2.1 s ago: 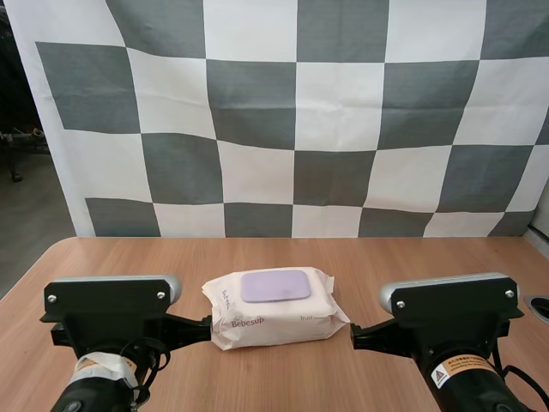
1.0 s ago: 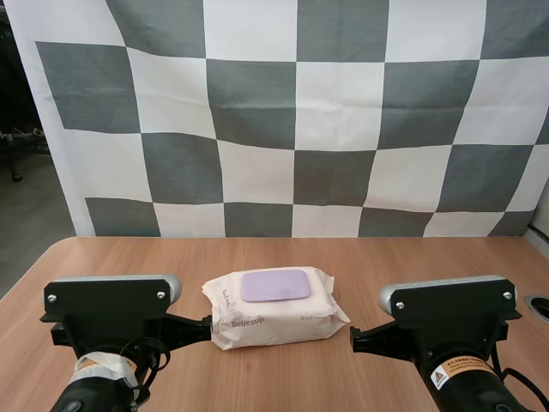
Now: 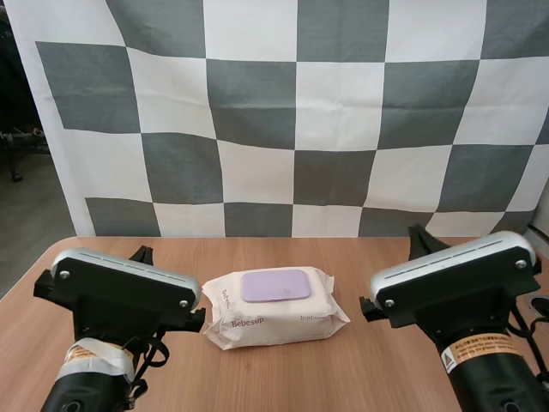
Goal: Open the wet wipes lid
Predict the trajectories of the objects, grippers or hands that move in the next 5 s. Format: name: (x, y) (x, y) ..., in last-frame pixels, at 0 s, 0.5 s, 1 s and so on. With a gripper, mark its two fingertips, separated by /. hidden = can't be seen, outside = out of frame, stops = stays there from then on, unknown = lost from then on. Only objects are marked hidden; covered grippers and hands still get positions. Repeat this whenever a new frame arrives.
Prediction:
robot's left gripper: (146, 256)/(146, 256) (139, 204)/(139, 204) (124, 90)/(124, 90) (130, 196)/(130, 196) (189, 297)/(189, 297) (202, 302)/(202, 302) (187, 299)/(187, 299) (201, 315)/(218, 325) (216, 315)/(233, 328) (220, 317)/(237, 330) (220, 324)/(236, 333)
robot's right gripper: (419, 232)/(419, 232) (429, 162)/(429, 162) (438, 172)/(438, 172) (388, 221)/(388, 221) (347, 260)/(347, 260) (348, 257)/(348, 257) (334, 259)/(334, 259) (334, 258)/(334, 258) (329, 259)/(331, 252) (311, 268)/(315, 259) (298, 288)/(303, 276)

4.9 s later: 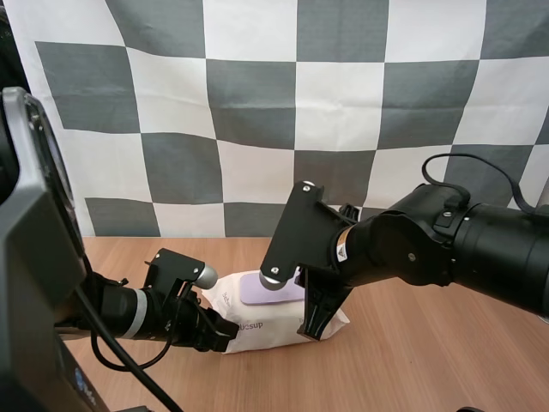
wet wipes pack with purple lid: (273, 310) (272, 311) (271, 312) (271, 312) (271, 312) (270, 310) (269, 307) (266, 304) (265, 304) stops
robot's left gripper: (219, 324)/(236, 333) (226, 329)/(227, 329) (227, 335)/(228, 335) (231, 333)/(231, 333) (231, 333)/(231, 333) (233, 333)/(234, 333) (234, 335)/(234, 335) (236, 335)/(237, 335) (238, 338)/(238, 338) (237, 341)/(237, 341) (212, 311)/(233, 334)
robot's right gripper: (303, 281)/(307, 270) (293, 317)/(299, 288) (289, 315)/(294, 287) (283, 316)/(287, 288) (281, 303)/(284, 285) (282, 294)/(282, 292) (282, 280)/(282, 279) (270, 257)/(270, 257) (275, 249)/(275, 249) (269, 244)/(269, 244) (279, 238)/(283, 230)

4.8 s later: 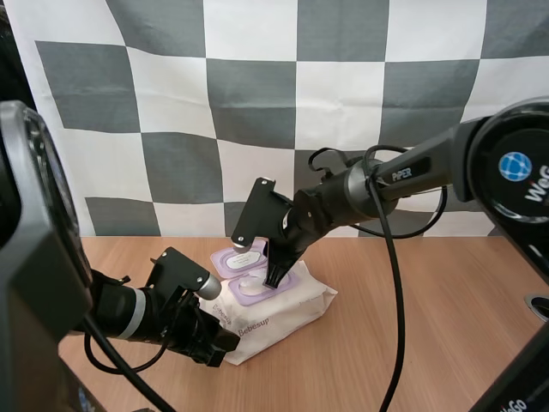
robot's left gripper: (218, 328)/(236, 344) (200, 268)/(202, 270) (161, 205)/(161, 205) (108, 240)/(108, 240) (159, 278)/(159, 278) (184, 294)/(184, 294) (181, 295)/(181, 295) (163, 293)/(163, 293) stops
robot's right gripper: (273, 257)/(279, 242) (297, 210)/(297, 209) (367, 195)/(367, 194) (391, 194)/(391, 194) (391, 271)/(391, 271) (387, 296)/(387, 296) (382, 292)/(382, 292) (391, 278)/(391, 278) (400, 292)/(400, 292) stops

